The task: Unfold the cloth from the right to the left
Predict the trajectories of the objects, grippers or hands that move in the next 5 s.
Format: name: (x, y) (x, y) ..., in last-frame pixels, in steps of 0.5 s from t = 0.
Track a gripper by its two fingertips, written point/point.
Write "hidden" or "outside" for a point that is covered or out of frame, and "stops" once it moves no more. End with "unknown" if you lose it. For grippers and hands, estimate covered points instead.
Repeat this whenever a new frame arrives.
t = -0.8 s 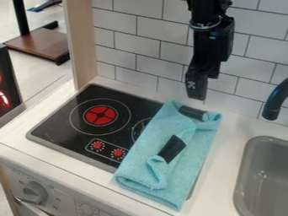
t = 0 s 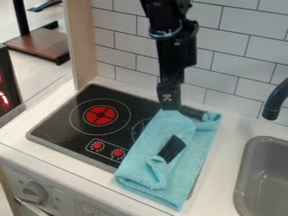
light blue cloth: (168, 153) (168, 153) (168, 153) (168, 153) (168, 153) (168, 153) (168, 153) (168, 154) (169, 153) (168, 152) (152, 144)
black robot gripper: (170, 110)/(173, 92) (177, 121)/(171, 103) (184, 133)/(168, 113) (191, 145)/(166, 123) (186, 152)/(164, 131) (179, 157)/(161, 139) (181, 165)/(157, 142) (174, 163)/(163, 151) (171, 153)/(164, 146) (157, 131)/(153, 125) (128, 120)/(124, 115)

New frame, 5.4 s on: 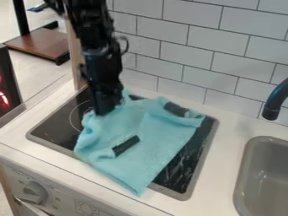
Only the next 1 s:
light blue cloth: (135, 137) (124, 137) (120, 136)
black robot gripper: (103, 115)/(99, 110) (93, 126)/(88, 121) (88, 126)/(82, 121)

